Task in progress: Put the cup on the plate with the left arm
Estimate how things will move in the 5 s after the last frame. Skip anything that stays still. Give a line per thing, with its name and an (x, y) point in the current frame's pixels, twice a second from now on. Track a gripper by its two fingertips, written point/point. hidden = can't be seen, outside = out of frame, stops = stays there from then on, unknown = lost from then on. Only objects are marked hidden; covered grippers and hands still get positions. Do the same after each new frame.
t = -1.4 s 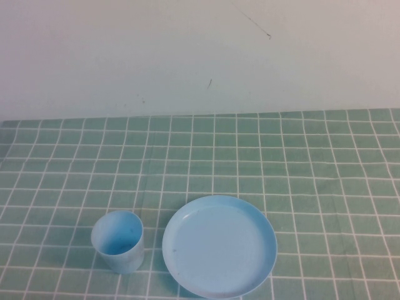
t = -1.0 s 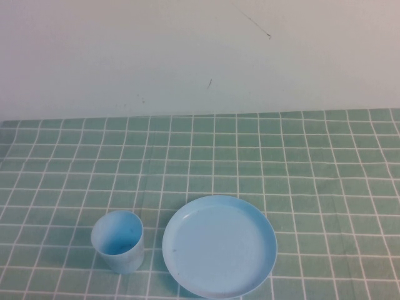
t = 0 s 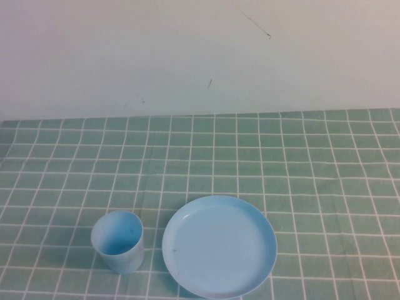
light blue cup: (118, 242) (118, 242) (118, 242) (118, 242) (118, 242) (117, 242) (115, 242) (121, 242) (158, 237) (195, 232) (215, 227)
black robot gripper: outside outside outside outside (26, 221)/(11, 223) (44, 229)/(30, 229) (74, 241)/(62, 240) (106, 249)/(95, 247) (143, 240)/(133, 237) (180, 231)/(171, 227) (203, 208)/(189, 202)

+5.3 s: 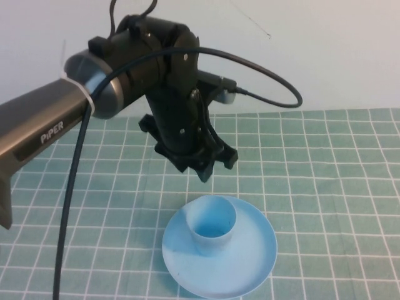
black robot gripper: (204, 182)/(182, 172) (173, 114)/(150, 104) (39, 214)/(12, 211) outside outside outside outside outside outside outside outside

